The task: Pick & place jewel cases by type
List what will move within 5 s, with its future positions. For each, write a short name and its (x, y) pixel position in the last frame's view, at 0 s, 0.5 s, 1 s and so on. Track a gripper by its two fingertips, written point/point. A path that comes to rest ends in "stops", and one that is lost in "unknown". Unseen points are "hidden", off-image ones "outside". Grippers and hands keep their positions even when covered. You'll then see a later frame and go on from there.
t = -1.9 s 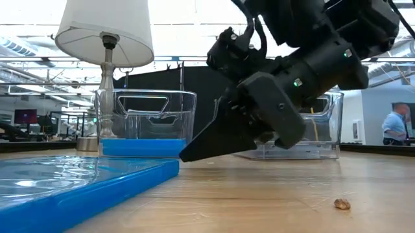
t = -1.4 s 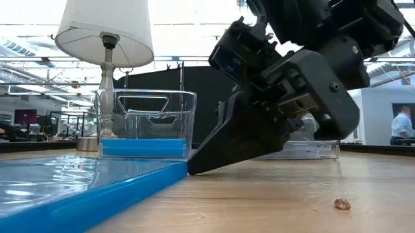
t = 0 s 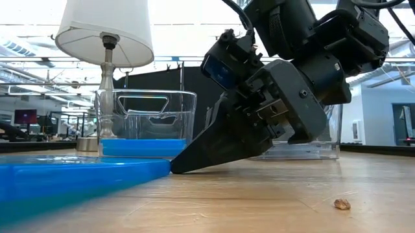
translucent blue disc case: (60, 176) (66, 147) (71, 118) (78, 63) (122, 12) (169, 8) (151, 35) (136, 70) (149, 79) (147, 107) (141, 117)
left gripper: outside outside (4, 70)/(6, 54) outside outside outside outside (126, 44)/(130, 38) (142, 54)/(146, 48) (142, 86)/(146, 80) (135, 86)/(142, 82)
right gripper: (173, 171)/(171, 166) (147, 132)/(147, 128) (122, 93)/(122, 89) outside (209, 50)/(209, 45) (213, 44)/(213, 39) outside outside outside outside outside

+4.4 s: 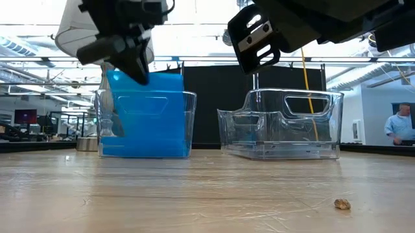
translucent blue disc case: (148, 106) (141, 113) (138, 135) stops
left gripper: (144, 84)/(148, 78) (135, 93)/(141, 88) (135, 56)/(147, 60) outside outside outside outside outside outside (66, 66)/(49, 50) (67, 66)/(49, 50)

